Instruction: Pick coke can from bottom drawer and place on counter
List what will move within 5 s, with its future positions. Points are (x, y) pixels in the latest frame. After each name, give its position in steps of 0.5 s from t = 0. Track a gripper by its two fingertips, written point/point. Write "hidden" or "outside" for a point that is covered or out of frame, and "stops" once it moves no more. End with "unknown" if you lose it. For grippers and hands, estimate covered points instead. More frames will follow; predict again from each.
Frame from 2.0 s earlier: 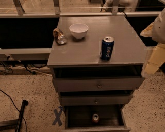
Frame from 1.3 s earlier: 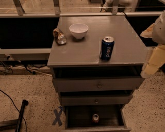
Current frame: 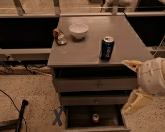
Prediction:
robot gripper: (122, 62)/(123, 112) (126, 69)/(123, 116) (131, 76)/(123, 119) (131, 83)/(121, 122) (121, 91)/(113, 127) (114, 96)/(109, 130) (108, 102)/(104, 131) (109, 106)/(103, 131) (112, 112)/(104, 131) (112, 112)/(103, 131) (111, 110)/(100, 131)

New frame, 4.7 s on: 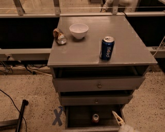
robot gripper: (113, 111)/(102, 131) (110, 110)/(99, 131) (111, 110)/(99, 131) (111, 110)/(98, 131) (110, 110)/(97, 130) (108, 111)/(98, 129) (108, 112)/(98, 128) (107, 112)/(97, 126) (105, 112)/(96, 125) (102, 112)/(94, 123) (99, 113)/(93, 122)

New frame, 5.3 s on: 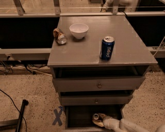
red coke can: (96, 118) (97, 118) (101, 117) (106, 118) (108, 118) (113, 117) (122, 115) (127, 113) (133, 106) (138, 95) (144, 85)
robot gripper: (98, 114)/(93, 121) (99, 113)/(94, 121) (102, 111)/(98, 120) (107, 112)/(103, 122) (109, 111)/(104, 123) (114, 110)/(109, 121) (125, 108)/(118, 120) (131, 106)/(123, 119) (136, 98)/(128, 111) (141, 86)/(132, 100) (146, 75)/(137, 88)

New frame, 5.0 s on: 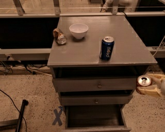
red coke can: (144, 85) (147, 78) (143, 74) (138, 69) (133, 63) (129, 56) (125, 48) (124, 46) (125, 44) (126, 45) (126, 46)
robot gripper: (146, 75)/(137, 88) (150, 68)/(141, 80) (147, 64)/(138, 76) (142, 58)/(133, 71) (138, 51)/(129, 63) (134, 43)/(125, 55) (131, 36)/(123, 47) (130, 34)/(121, 44) (130, 33)/(122, 43) (131, 35)/(122, 44) (131, 36)/(122, 46)

